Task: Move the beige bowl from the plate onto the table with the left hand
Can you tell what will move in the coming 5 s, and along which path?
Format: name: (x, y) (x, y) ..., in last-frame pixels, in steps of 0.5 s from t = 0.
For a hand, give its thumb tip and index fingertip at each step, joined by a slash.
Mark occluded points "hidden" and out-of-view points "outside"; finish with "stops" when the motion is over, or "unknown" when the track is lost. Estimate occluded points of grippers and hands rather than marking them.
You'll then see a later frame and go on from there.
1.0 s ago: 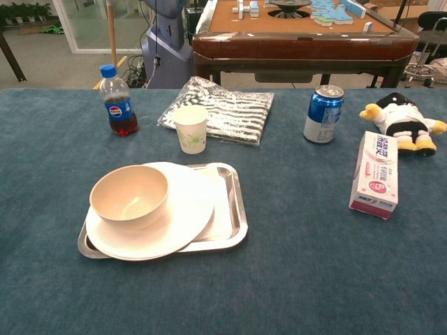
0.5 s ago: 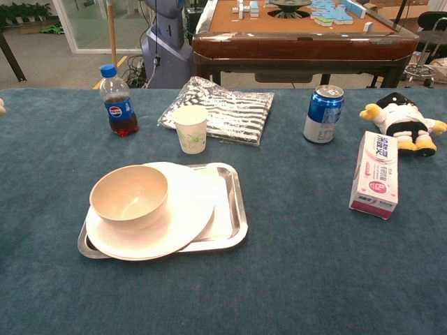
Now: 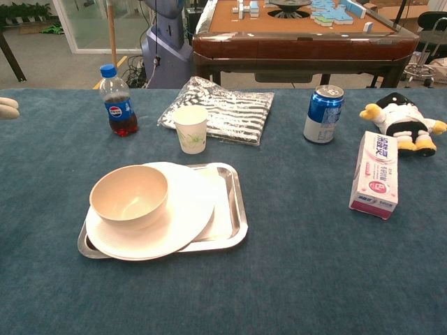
beige bowl: (129, 198) (129, 198) (129, 198) (129, 198) (129, 198) (129, 198) (128, 200) (124, 206) (121, 205) (110, 200) (100, 185)
left robot hand: (0, 180)/(18, 115) (6, 198)/(61, 141) (36, 208)/(93, 158) (59, 220)/(112, 175) (65, 240)/(116, 201) (81, 245)/(122, 213) (92, 243)/(116, 220) (105, 240)/(112, 227) (105, 237)/(105, 227) (102, 231)/(95, 220) (94, 213)/(86, 202)

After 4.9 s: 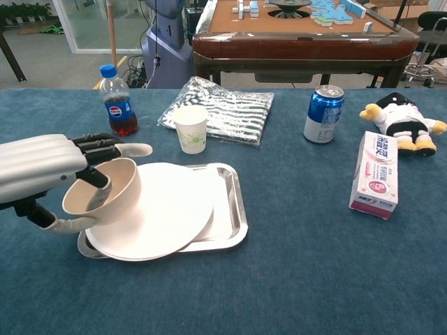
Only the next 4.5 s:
beige bowl: (102, 191) (93, 167) (91, 156) (84, 150) (87, 154) stops
left robot hand: (96, 221)/(89, 209) (89, 194)/(80, 183) (85, 180)/(79, 171) (79, 172)/(74, 162) (80, 171)/(77, 163) (78, 173)/(102, 157) (49, 157)/(96, 118) outside outside outside

